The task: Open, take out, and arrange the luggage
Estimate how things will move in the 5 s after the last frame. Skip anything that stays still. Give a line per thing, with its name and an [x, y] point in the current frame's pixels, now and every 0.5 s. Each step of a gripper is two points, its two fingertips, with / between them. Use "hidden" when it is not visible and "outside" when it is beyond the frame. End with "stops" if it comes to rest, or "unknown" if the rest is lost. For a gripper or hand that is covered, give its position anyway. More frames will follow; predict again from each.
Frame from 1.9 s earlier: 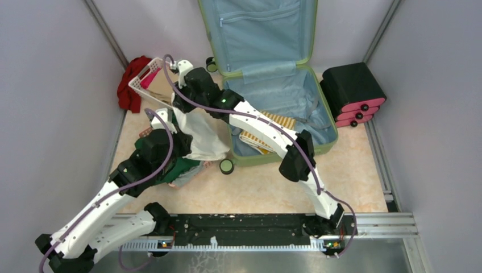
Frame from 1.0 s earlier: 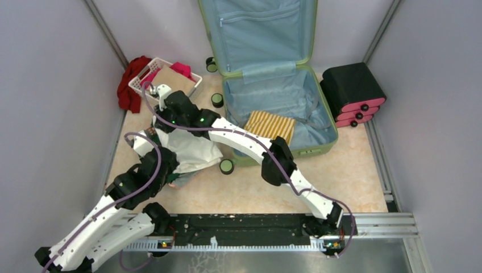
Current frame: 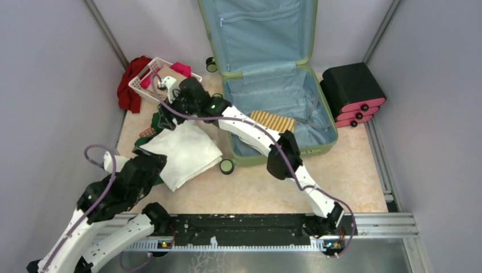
yellow striped towel: [267, 131] [267, 131] [267, 131] [267, 131] [267, 131] [267, 131] [267, 131] [270, 130] [279, 123] [281, 117] [285, 100]
left gripper: [166, 156]/[160, 169] [186, 142]/[175, 166] [228, 138]/[212, 158] [232, 142]/[216, 161] [234, 145]/[218, 163] [234, 146]/[218, 164] [235, 146]/[218, 164] [236, 145]/[219, 164] [240, 133]/[232, 152] [251, 98]/[264, 120] [241, 99]/[259, 118]
right gripper: [160, 121]/[170, 130] [214, 110]/[234, 112] [271, 110]/[288, 116] [276, 120]/[289, 123] [280, 126]/[289, 126] [282, 125]/[290, 125] [282, 124]/[288, 125] [285, 119]/[289, 120] [292, 109]/[295, 110] [294, 102]/[296, 104] [295, 90]/[298, 92]

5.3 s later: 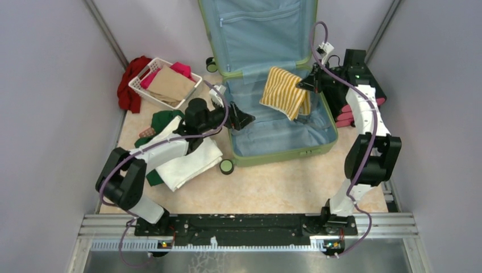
yellow striped towel: [285, 94] [286, 97] [282, 100] [282, 105] [279, 110] [270, 108] [244, 116] [217, 125] [193, 135] [178, 145] [177, 147]
left gripper: [233, 103]/[255, 118] [244, 103]/[254, 116] [254, 97]/[259, 111] [259, 97]/[262, 110] [262, 108]/[265, 112] [251, 109]/[253, 112] [231, 119]/[232, 122] [211, 129]/[210, 132] [191, 141]/[188, 144] [173, 152]/[170, 157] [165, 147]/[160, 160]
right gripper: [296, 84]/[298, 87] [296, 88]/[298, 90] [295, 92]/[298, 94] [293, 98]/[296, 100] [291, 100]/[293, 102] [289, 94]/[292, 96] [260, 100]/[263, 103] [230, 108]/[233, 110] [201, 116]/[205, 119] [181, 122]/[186, 124] [180, 120]/[191, 123]

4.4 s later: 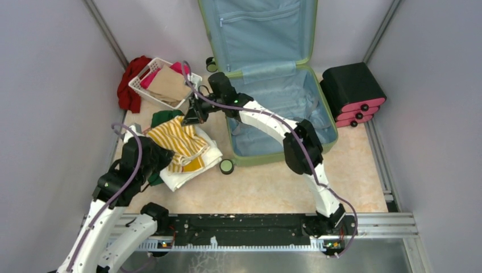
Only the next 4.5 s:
left gripper: [174, 152]/[172, 157] [166, 148]/[162, 160] [169, 145]/[167, 158] [175, 141]/[182, 153] [180, 123]/[178, 144] [181, 93]/[167, 122] [174, 86]/[158, 118] [179, 92]/[162, 124] [185, 98]/[167, 128] [188, 101]/[169, 130]
right gripper: [182, 122]/[185, 124] [180, 121]/[191, 123] [203, 124]/[219, 126] [241, 127]/[261, 129] [281, 112]/[302, 122] [306, 81]/[323, 101] [328, 56]/[337, 82] [331, 54]/[339, 81] [330, 57]/[337, 84] [329, 59]/[336, 85]

